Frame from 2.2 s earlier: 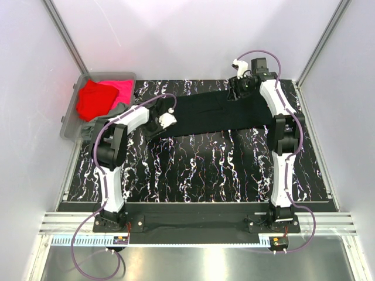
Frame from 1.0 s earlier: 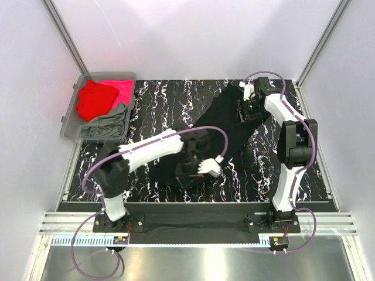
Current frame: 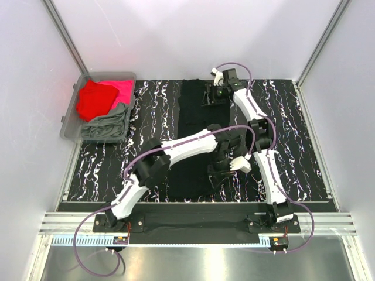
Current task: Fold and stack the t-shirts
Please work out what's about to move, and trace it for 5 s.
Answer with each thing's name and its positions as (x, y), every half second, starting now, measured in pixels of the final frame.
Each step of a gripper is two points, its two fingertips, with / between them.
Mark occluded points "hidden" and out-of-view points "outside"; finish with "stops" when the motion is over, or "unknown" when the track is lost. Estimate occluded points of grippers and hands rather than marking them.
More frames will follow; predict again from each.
left gripper: (212, 187)/(215, 188) (204, 177)/(211, 187) (177, 173)/(188, 176) (173, 175)/(180, 181) (180, 157)/(187, 164) (181, 155)/(188, 161) (175, 159)/(183, 165) (164, 166)/(173, 171) (152, 162)/(162, 166) (144, 157)/(156, 161) (143, 156)/(155, 160)
right gripper: (202, 105)/(204, 106) (206, 110)/(214, 111) (220, 135)/(230, 136) (226, 153)/(234, 153) (218, 139)/(224, 137) (221, 131)/(228, 129) (219, 141)/(226, 139) (210, 166)/(219, 164) (206, 184)/(216, 180) (206, 185)/(215, 182) (206, 184)/(213, 182)

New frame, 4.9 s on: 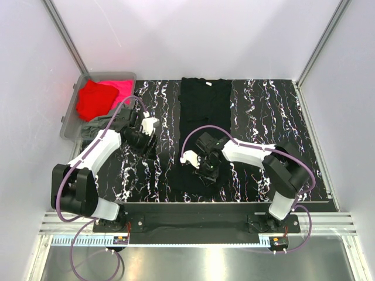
left gripper: (143, 156)/(155, 160) (143, 156)/(155, 160) (143, 156)/(155, 160) (148, 150)/(161, 152) (174, 180)/(187, 183) (188, 194)/(200, 196) (193, 198)/(207, 199) (197, 199)/(210, 200) (198, 198)/(210, 199) (197, 192)/(203, 193) (192, 190)/(194, 192)
right gripper: (206, 186)/(214, 182) (206, 183)/(211, 182) (207, 188)/(212, 187) (212, 173)/(222, 176) (228, 154)/(236, 156) (237, 144)/(245, 144) (238, 146)/(247, 145) (238, 148)/(247, 146) (238, 148)/(246, 147) (238, 150)/(247, 148) (241, 146)/(249, 145)

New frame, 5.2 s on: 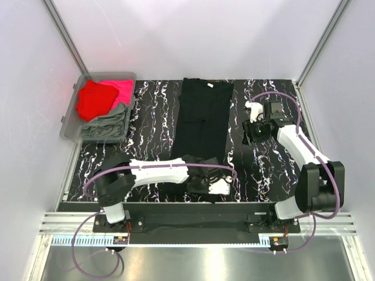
black t-shirt: (200, 139) (201, 129) (202, 122) (203, 119) (203, 118) (203, 117) (203, 117) (203, 117) (203, 117) (203, 118) (203, 131)
left gripper: (188, 190)/(191, 192) (189, 164)/(192, 165) (191, 141)/(194, 142) (194, 128)/(197, 129) (195, 127)/(198, 128) (192, 125)/(199, 126) (182, 136)/(192, 136) (187, 156)/(197, 157) (192, 158)/(199, 158) (193, 155)/(196, 156) (191, 161)/(194, 163)
right gripper: (243, 144)/(251, 143) (248, 137)/(255, 136) (251, 131)/(258, 130) (251, 127)/(259, 127) (249, 128)/(257, 128) (248, 126)/(256, 125) (248, 127)/(256, 126) (248, 129)/(255, 128) stops

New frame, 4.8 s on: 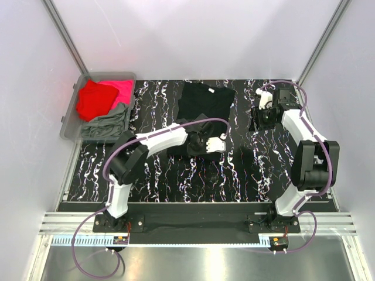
black t-shirt: (202, 121) (204, 135) (205, 131) (206, 125) (207, 124) (207, 124) (207, 131) (208, 140) (209, 131) (210, 126) (210, 126)
left gripper: (190, 155)/(193, 156) (193, 160)/(196, 161) (198, 139)/(201, 140) (202, 119)/(205, 120) (205, 117)/(208, 118) (203, 131)/(206, 132) (202, 153)/(205, 155) (201, 170)/(204, 172) (206, 137)/(209, 138) (203, 112)/(209, 112) (190, 100)/(200, 97)
right gripper: (249, 131)/(257, 131) (249, 131)/(257, 130) (249, 131)/(257, 130) (249, 131)/(257, 130) (249, 131)/(257, 130) (250, 131)/(258, 130) (251, 133)/(260, 133) (252, 135)/(260, 137) (251, 130)/(259, 131) (249, 125)/(257, 125) (247, 120)/(255, 120)

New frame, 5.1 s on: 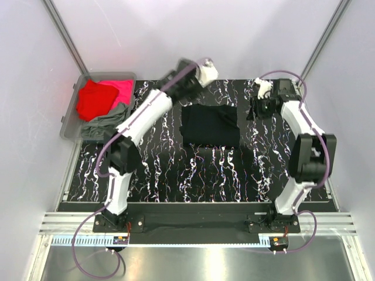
left gripper: (189, 98)/(199, 95) (178, 104)/(186, 105) (182, 105)/(191, 106) (187, 108)/(196, 109) (190, 106)/(194, 107) (188, 102)/(191, 103) (184, 100)/(187, 101) (181, 103)/(185, 103) (177, 102)/(184, 102) (179, 106)/(186, 107) (180, 109)/(189, 112)
right gripper: (247, 119)/(255, 119) (230, 112)/(238, 113) (222, 115)/(230, 114) (222, 118)/(230, 117) (225, 121)/(229, 119) (227, 111)/(231, 111) (228, 105)/(230, 106) (224, 103)/(227, 105) (219, 95)/(226, 100) (222, 107)/(231, 108) (225, 118)/(235, 117)

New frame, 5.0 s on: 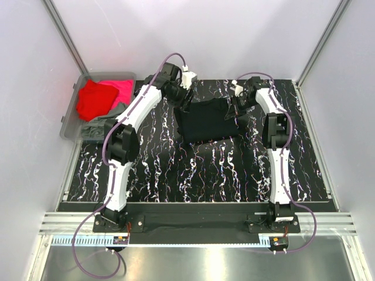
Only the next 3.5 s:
black t-shirt: (207, 121) (225, 114) (246, 105) (267, 97) (275, 96) (279, 95) stops
left gripper: (180, 109)/(189, 112) (182, 110)/(190, 112) (183, 110)/(191, 113) (184, 111)/(192, 114) (184, 111)/(193, 114) (185, 110)/(193, 113) (181, 106)/(189, 110) (166, 108)/(178, 110)
right gripper: (225, 119)/(235, 117) (243, 112)/(251, 111) (264, 104)/(269, 105) (284, 96)/(287, 98) (289, 96)/(291, 97) (289, 91)/(295, 93) (271, 86)/(281, 87) (229, 118)/(237, 117)

